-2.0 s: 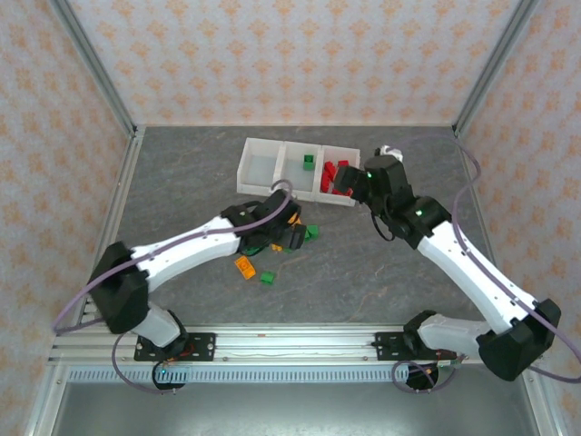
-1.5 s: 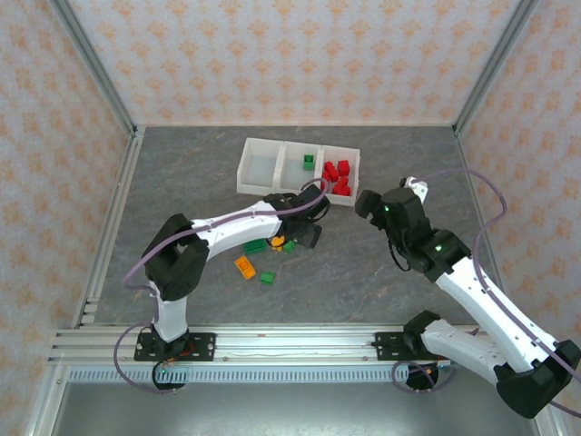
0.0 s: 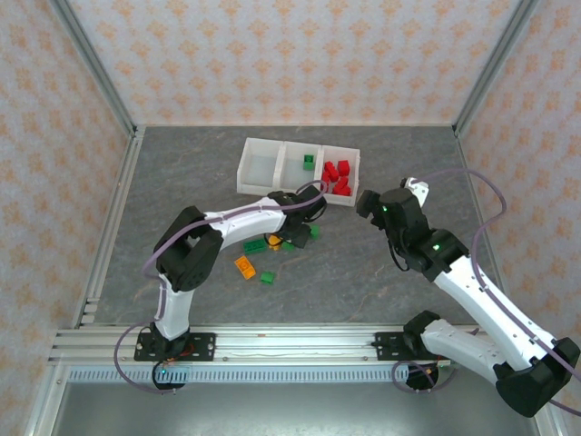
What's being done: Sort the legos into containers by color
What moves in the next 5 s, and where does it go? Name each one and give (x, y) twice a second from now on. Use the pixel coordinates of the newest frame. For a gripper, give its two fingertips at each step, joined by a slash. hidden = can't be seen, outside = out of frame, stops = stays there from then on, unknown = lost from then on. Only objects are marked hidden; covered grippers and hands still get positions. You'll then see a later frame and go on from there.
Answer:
long green lego brick: (290, 241) (295, 243) (298, 243) (297, 243) (292, 204) (294, 187) (299, 179) (302, 173) stops
robot's left gripper: (283, 232)/(298, 238) (293, 236)/(308, 243) (290, 238)/(306, 245) (294, 241)/(303, 245) (280, 209)/(289, 210) (294, 159)/(302, 159) (283, 159)/(305, 160) (274, 148)/(306, 154) (284, 210)/(310, 228) (296, 232)/(313, 248) (305, 222)/(319, 237)
robot's right gripper: (369, 197)/(402, 211) (370, 196)/(403, 211) (370, 197)/(403, 211) (370, 196)/(403, 211) (376, 194)/(409, 209) (385, 193)/(419, 209) (387, 195)/(421, 211) (383, 195)/(417, 210) (379, 192)/(412, 207) (382, 192)/(415, 208) (384, 193)/(417, 209)

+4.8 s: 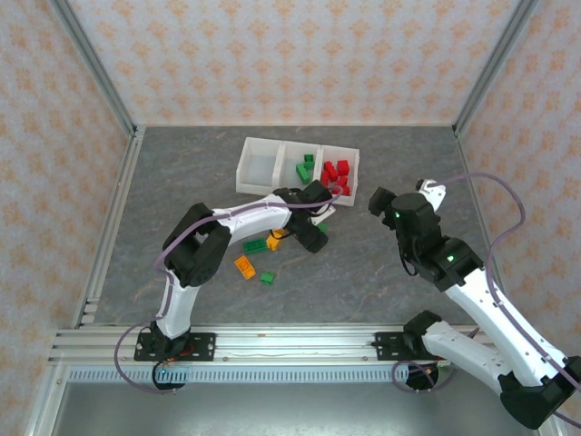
robot's left gripper: (300, 227)/(316, 243) (307, 225)/(319, 238) (309, 227)/(315, 233) (311, 208)/(318, 213) (293, 159)/(302, 162) (296, 158)/(305, 159) (288, 157)/(306, 158) (280, 157)/(309, 160) (290, 209)/(320, 218) (305, 222)/(331, 232) (311, 222)/(332, 229)
robot's right gripper: (383, 192)/(416, 209) (385, 193)/(418, 210) (387, 193)/(420, 210) (387, 193)/(420, 210) (387, 193)/(420, 209) (394, 194)/(428, 211) (394, 197)/(429, 214) (394, 197)/(428, 214) (383, 198)/(416, 214) (384, 198)/(417, 213) (391, 202)/(424, 218)

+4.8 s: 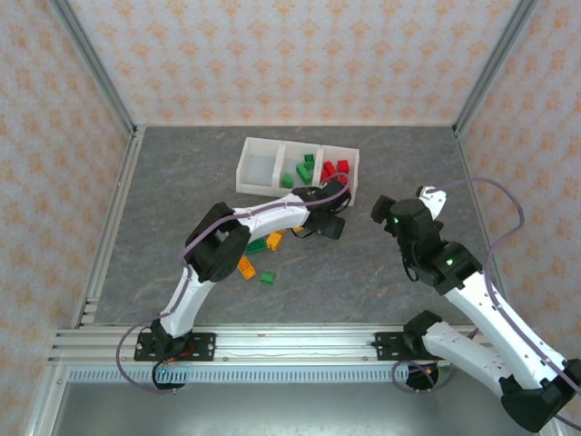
small green lego brick: hidden (317, 223) hidden hidden hidden (294, 176) (295, 179) (296, 182) hidden hidden hidden
robot's left gripper: (311, 221)/(333, 229) (310, 219)/(325, 224) (308, 219)/(317, 221) (303, 171)/(312, 172) (289, 154)/(298, 154) (277, 147)/(307, 149) (243, 159)/(277, 159) (211, 196)/(246, 194) (192, 216)/(226, 210) (185, 219)/(220, 212) (186, 220)/(221, 213)
robot's right gripper: (387, 200)/(421, 216) (391, 202)/(425, 219) (391, 202)/(425, 219) (392, 202)/(426, 219) (396, 202)/(430, 218) (397, 202)/(431, 219) (377, 204)/(411, 217) (317, 220)/(348, 220) (298, 222)/(319, 217) (292, 225)/(312, 219) (292, 223)/(307, 218)

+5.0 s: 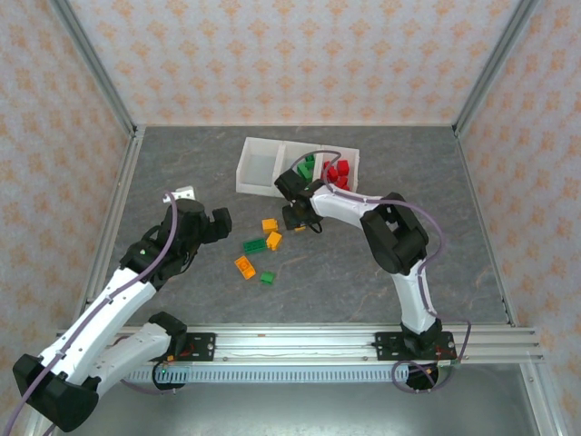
long orange lego brick: (297, 221) (299, 220) (276, 170) hidden hidden hidden (262, 167) stops
robot's left gripper: (186, 221)/(221, 213) (184, 223)/(218, 215) (179, 225)/(213, 215) (179, 226)/(213, 216) (185, 229)/(219, 220) (223, 235)/(252, 226) (253, 219)/(281, 217) (251, 224)/(276, 224) (257, 221)/(278, 222) (261, 222)/(274, 223) (246, 193)/(259, 192)
robot's right gripper: (292, 223)/(306, 218) (296, 219)/(303, 217) (274, 172)/(280, 172) (249, 151)/(256, 152) (247, 146)/(271, 149) (276, 144)/(308, 148) (334, 220)/(366, 222) (370, 220)/(402, 229) stops

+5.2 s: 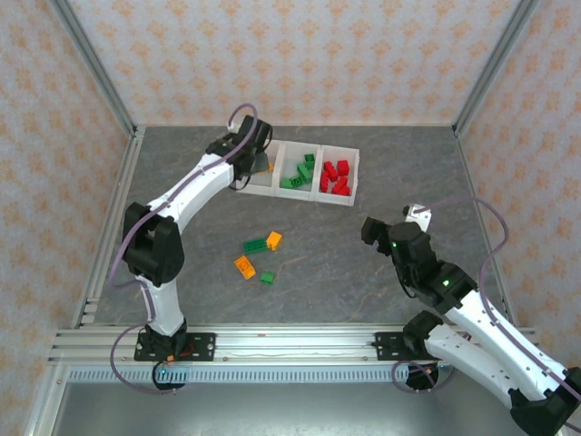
orange lego brick: (273, 241) (273, 241) (273, 241) (273, 241) (273, 241) hidden (273, 241) (267, 236) (260, 223) hidden (261, 160)
robot's left gripper: (244, 163)/(257, 161) (251, 149)/(263, 147) (248, 157)/(269, 152) (229, 168)/(260, 161) (257, 227)/(287, 236) (262, 233)/(282, 242) (269, 231)/(281, 236) (268, 232)/(276, 236) (255, 211)/(264, 213) (252, 155)/(261, 155) (252, 143)/(263, 141)

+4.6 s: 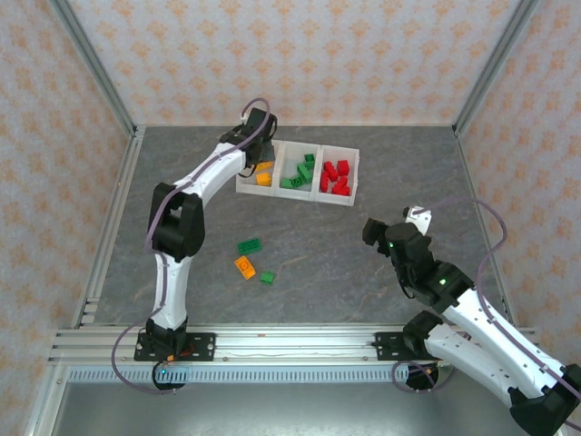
orange lego brick: hidden (261, 160) (253, 174) (252, 174) (252, 174) (252, 174) (252, 174) (252, 174) hidden hidden (251, 174)
long dark green lego brick: (249, 246) (249, 246) (249, 246) (249, 246) (249, 246) hidden hidden hidden hidden (291, 174) (290, 173)
robot's left gripper: (253, 152)/(262, 151) (247, 142)/(265, 139) (224, 152)/(255, 147) (221, 223)/(252, 218) (231, 238)/(256, 233) (238, 246)/(263, 243) (241, 247)/(259, 245) (248, 231)/(265, 228) (282, 163)/(299, 161) (277, 161)/(298, 159) (276, 157)/(305, 154)
robot's right gripper: (375, 221)/(408, 232) (373, 223)/(406, 233) (371, 224)/(405, 233) (365, 228)/(398, 235) (366, 226)/(399, 234) (366, 226)/(399, 234) (367, 225)/(400, 234) (369, 224)/(402, 233) (375, 220)/(409, 231) stops

